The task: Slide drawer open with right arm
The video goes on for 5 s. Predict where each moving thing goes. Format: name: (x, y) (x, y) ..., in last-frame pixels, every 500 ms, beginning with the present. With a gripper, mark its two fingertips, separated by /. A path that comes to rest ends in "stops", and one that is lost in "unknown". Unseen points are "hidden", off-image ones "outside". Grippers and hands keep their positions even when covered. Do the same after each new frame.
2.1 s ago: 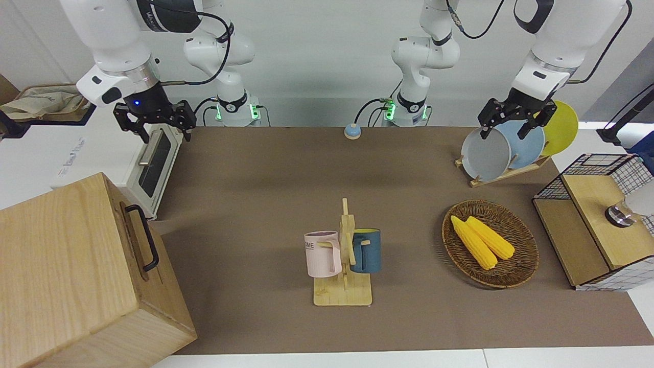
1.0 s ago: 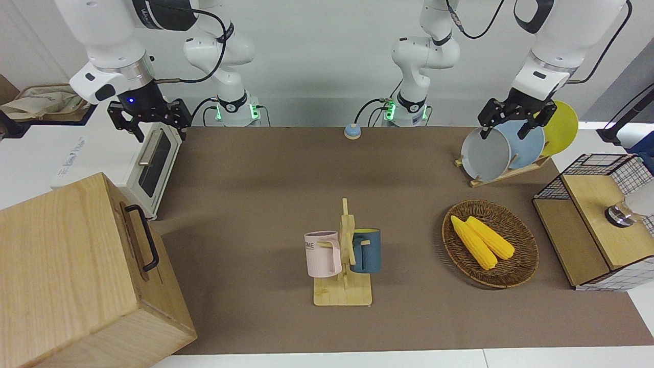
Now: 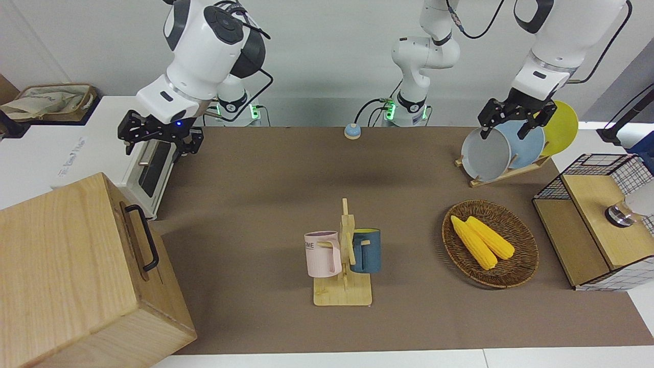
left gripper: (129, 154)/(176, 162) (130, 176)/(177, 185) (140, 192)/(179, 204) (147, 211)/(173, 227) (147, 217)/(168, 233) (145, 223)/(163, 242) (142, 225)/(159, 244) (138, 232)/(147, 243) stops

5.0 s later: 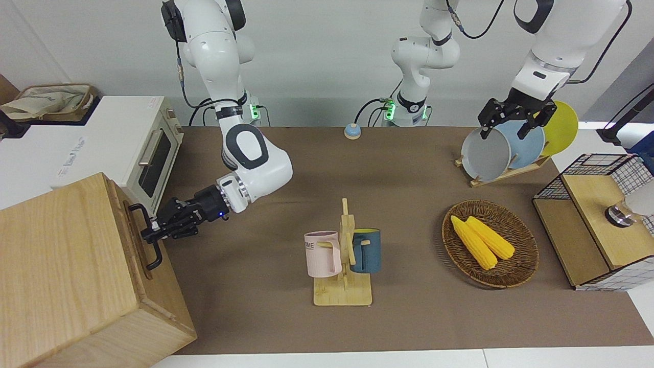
wooden drawer with black handle: (141, 245) (160, 241) (170, 237) (183, 231) (193, 226) stops
small green packet: hidden (133, 238) (153, 230) (178, 218) (201, 209) stops
left gripper: (142, 233)/(148, 241) (186, 214)/(191, 221) (207, 205)/(212, 212) (232, 194)/(237, 201) (253, 184)/(259, 191) (256, 181)/(262, 189) (259, 179)/(265, 189) (267, 172)/(276, 188) (271, 167)/(286, 187) (273, 166)/(290, 185) (254, 155)/(281, 171)

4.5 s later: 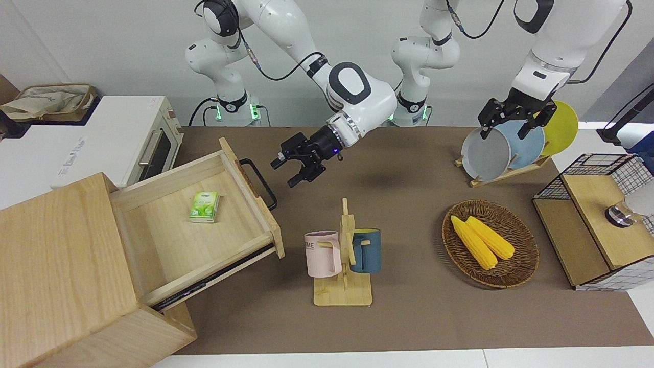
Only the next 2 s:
left gripper: (273, 166)/(290, 185) (253, 155)/(281, 170) (233, 144)/(271, 154) (205, 139)/(247, 143) (175, 140)/(218, 142)

